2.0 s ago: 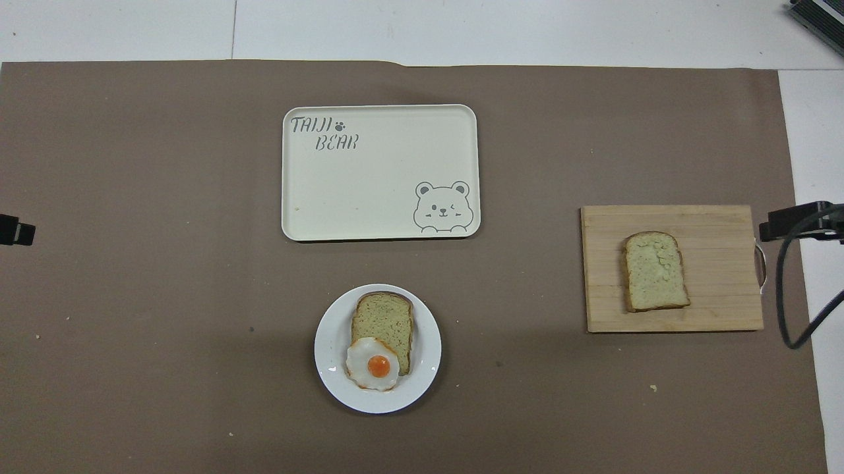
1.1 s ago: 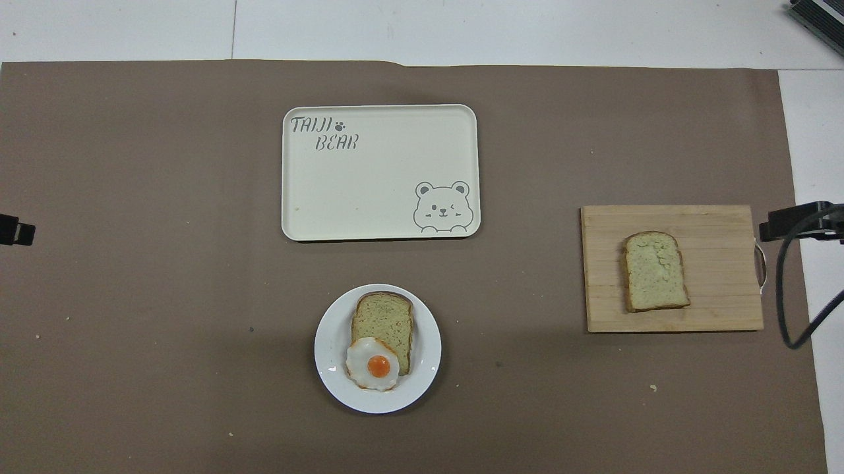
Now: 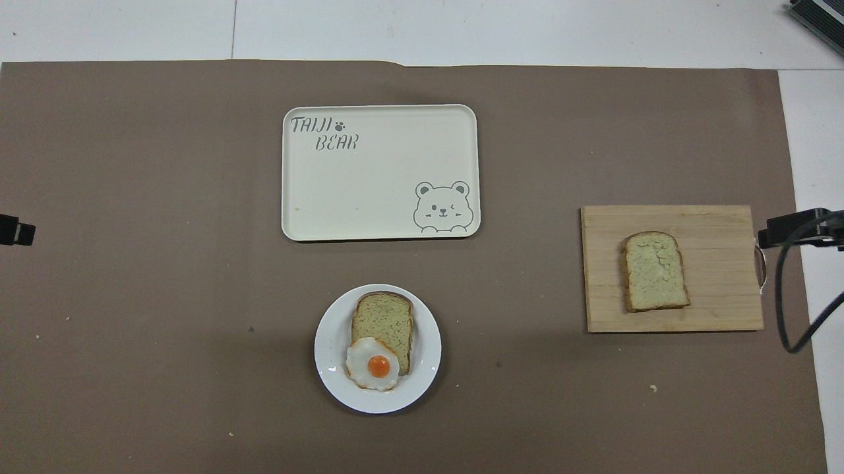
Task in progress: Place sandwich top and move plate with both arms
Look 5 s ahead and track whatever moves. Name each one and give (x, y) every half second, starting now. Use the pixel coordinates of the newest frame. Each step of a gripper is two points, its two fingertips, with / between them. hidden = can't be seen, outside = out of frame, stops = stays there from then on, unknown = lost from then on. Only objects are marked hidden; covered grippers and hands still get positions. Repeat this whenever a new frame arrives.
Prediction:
right gripper: (760, 237)/(760, 240) (733, 238)/(733, 241) (699, 239)/(701, 242) (669, 239)/(675, 243) (663, 253)/(674, 256) (656, 259)/(671, 261) (656, 260)/(670, 261) (663, 259)/(670, 261) (666, 259)/(670, 261) (678, 256)/(681, 257) (684, 257)/(687, 258)

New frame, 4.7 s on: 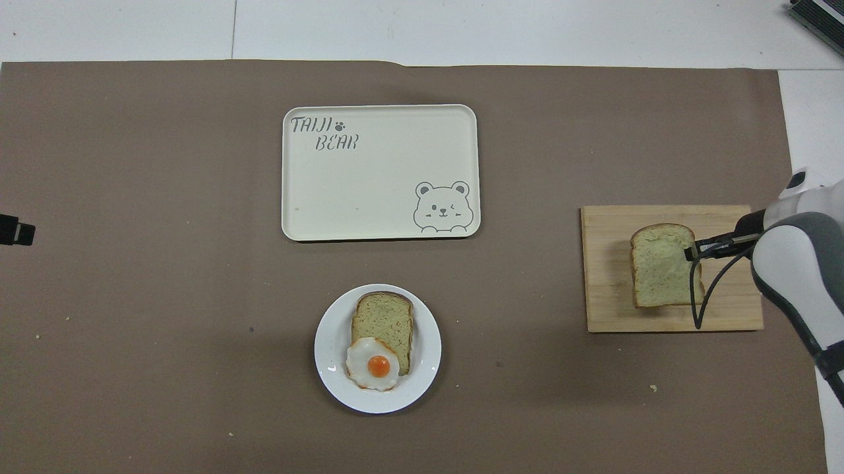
plain bread slice: (665, 266) (664, 271) (645, 283) (570, 302) (465, 313) (393, 320) (368, 326) stops
left gripper: (34, 234)/(33, 237) (34, 234)/(33, 237) (34, 234)/(33, 237) (34, 234)/(33, 237) (34, 234)/(33, 237) (34, 234)/(33, 237) (34, 234)/(33, 237) (34, 234)/(33, 237) (34, 235)/(33, 238) (44, 240)/(44, 243) (96, 248)/(97, 250)
right gripper: (684, 254)/(687, 255) (684, 259)/(687, 260) (665, 267)/(668, 269) (588, 282)/(591, 283) (482, 293)/(486, 293) (405, 299)/(408, 299) (374, 306)/(379, 306) (371, 304)/(378, 306) (392, 278)/(400, 283) (462, 243)/(466, 247) (533, 242)/(536, 247)

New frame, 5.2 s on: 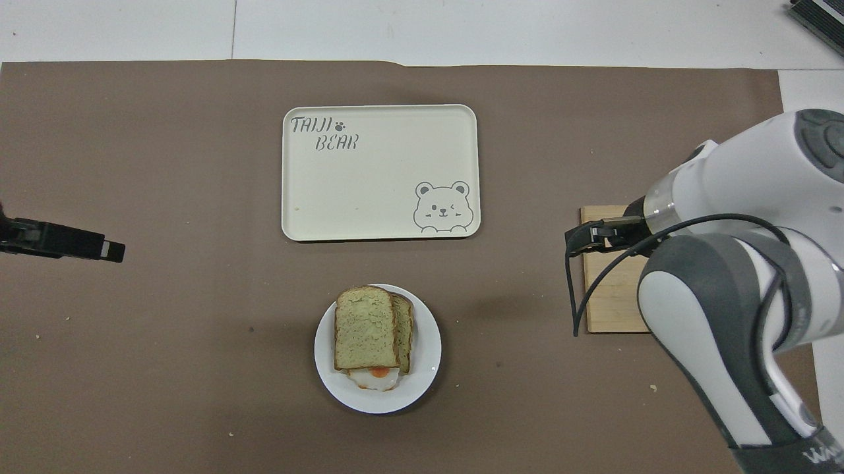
plain bread slice: (367, 328) (367, 328) (367, 328) (367, 328) (365, 328) (361, 326) (359, 291) (362, 193) (374, 141) (368, 136) (363, 134)
round white plate: (377, 349) (377, 349) (377, 349) (377, 349) (377, 349) (376, 346) (373, 309) (377, 211) (387, 155) (381, 150) (377, 149)
bread slice with dark crust: (382, 333) (382, 333) (382, 333) (382, 333) (382, 333) (380, 331) (377, 293) (381, 195) (389, 141) (382, 137) (380, 136)
fried egg: (373, 363) (373, 363) (373, 363) (373, 363) (373, 364) (370, 361) (369, 324) (376, 229) (389, 172) (381, 167) (377, 163)
left gripper: (121, 252)/(123, 254) (225, 277)/(227, 280) (282, 315)/(283, 317) (305, 327)/(302, 329) (322, 337)/(317, 339) (330, 339)/(327, 342) (326, 305)/(325, 308) (329, 212)/(326, 216) (344, 162)/(341, 164) (339, 156)/(335, 159) (327, 143)/(320, 154)
right gripper: (566, 241)/(568, 246) (650, 233)/(650, 237) (710, 228)/(710, 231) (756, 231)/(756, 234) (768, 238)/(768, 240) (798, 234)/(798, 237) (786, 230)/(786, 233) (773, 230)/(773, 233) stops

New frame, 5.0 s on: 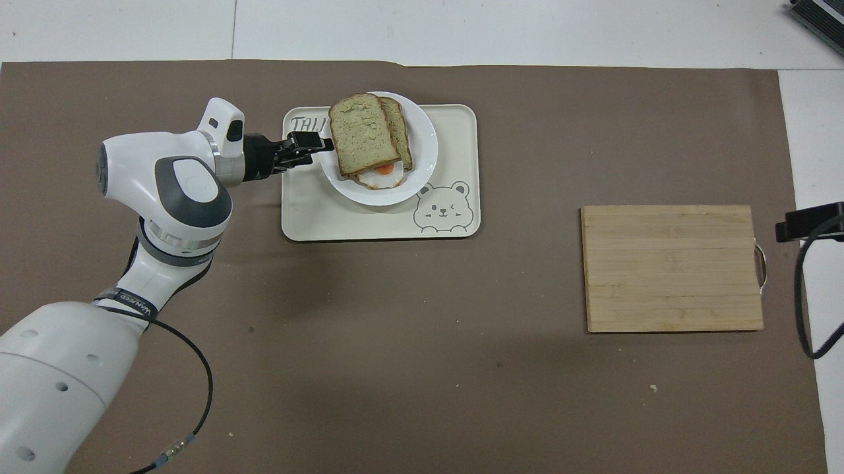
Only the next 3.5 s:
left gripper: (332, 144)/(324, 155) (264, 133)/(266, 136) (116, 148)/(115, 151) (19, 210)/(17, 213) (13, 235)/(12, 237) (6, 234)/(5, 236) stops

